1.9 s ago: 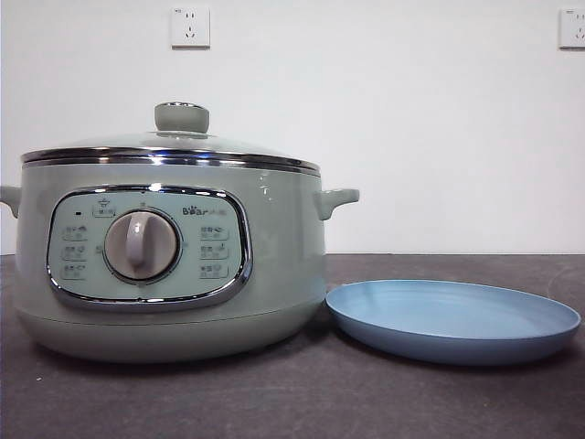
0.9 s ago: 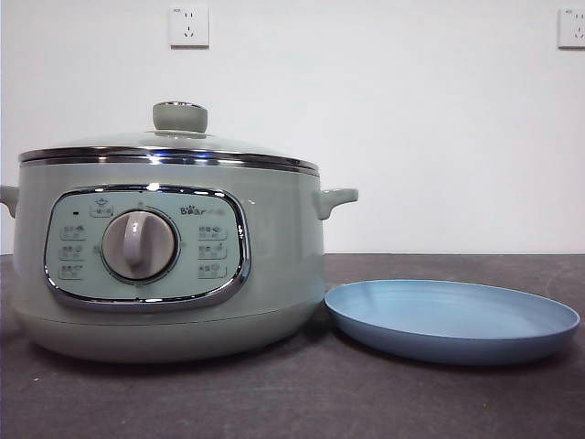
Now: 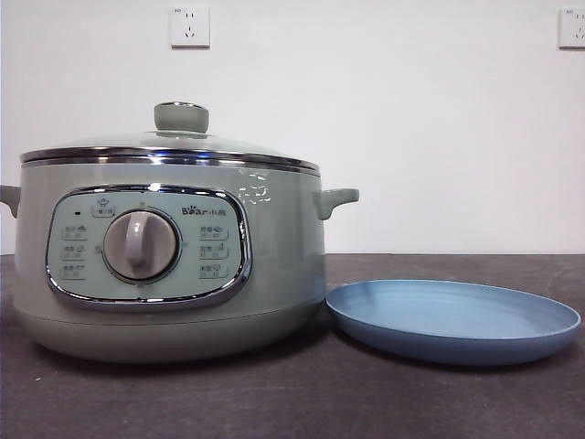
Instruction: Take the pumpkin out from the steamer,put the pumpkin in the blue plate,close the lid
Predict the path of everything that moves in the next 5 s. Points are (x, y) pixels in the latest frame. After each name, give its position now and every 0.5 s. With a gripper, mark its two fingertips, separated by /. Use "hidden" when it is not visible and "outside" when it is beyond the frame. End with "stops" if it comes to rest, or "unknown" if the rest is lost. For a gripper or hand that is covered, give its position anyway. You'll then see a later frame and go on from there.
glass lid with knob: (171, 146) (171, 146) (171, 146) (171, 146) (171, 146) (171, 140) (167, 100) (149, 20) hidden hidden hidden
left gripper: outside (23, 22)/(27, 16) (80, 52)/(101, 36) (149, 91)/(197, 66) (159, 131)/(212, 121) (163, 123)/(208, 116) (163, 102)/(208, 95) outside outside outside outside
right gripper: outside outside outside outside outside outside outside (483, 46)/(497, 66) (295, 47)/(356, 105) (151, 135)/(235, 153) (141, 244)/(214, 239)

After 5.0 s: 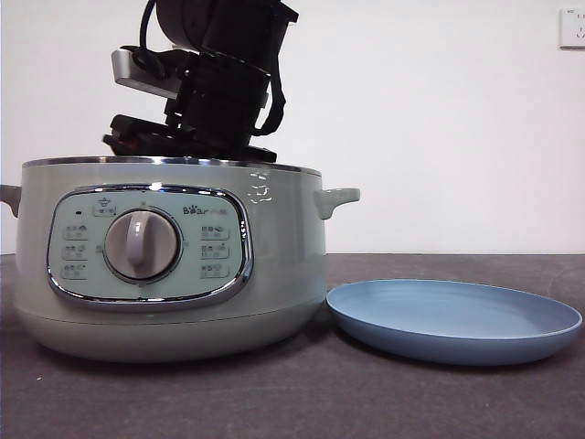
glass lid with knob: hidden hidden hidden hidden hidden hidden (122, 44) (160, 110) (172, 130) (174, 142) (174, 147)
small orange pumpkin: hidden (305, 113) (493, 118) (457, 244) (458, 295) stops
left gripper: outside outside outside outside outside outside outside (161, 79)/(205, 83) (171, 102)/(214, 106) (170, 120)/(212, 119) (163, 130)/(217, 123)
right gripper: (137, 251)/(210, 245) (256, 113)/(330, 106) (437, 130)/(516, 111) (405, 246)/(482, 235) (404, 301)/(485, 283) (404, 240)/(493, 233) (435, 118)/(525, 126) (471, 63)/(563, 76) (472, 64)/(564, 77) (473, 66)/(565, 79) (475, 69)/(568, 82)

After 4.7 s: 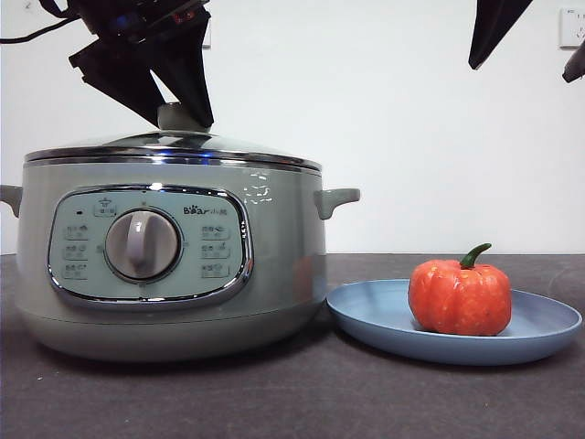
right gripper: (473, 68)/(567, 80) (478, 69)/(569, 81) (541, 4)/(581, 0) (528, 10)/(534, 13) (530, 46)/(535, 52) (541, 75)/(547, 82) (549, 92)/(555, 101) (550, 94)/(557, 102) (550, 94)/(557, 102) outside outside

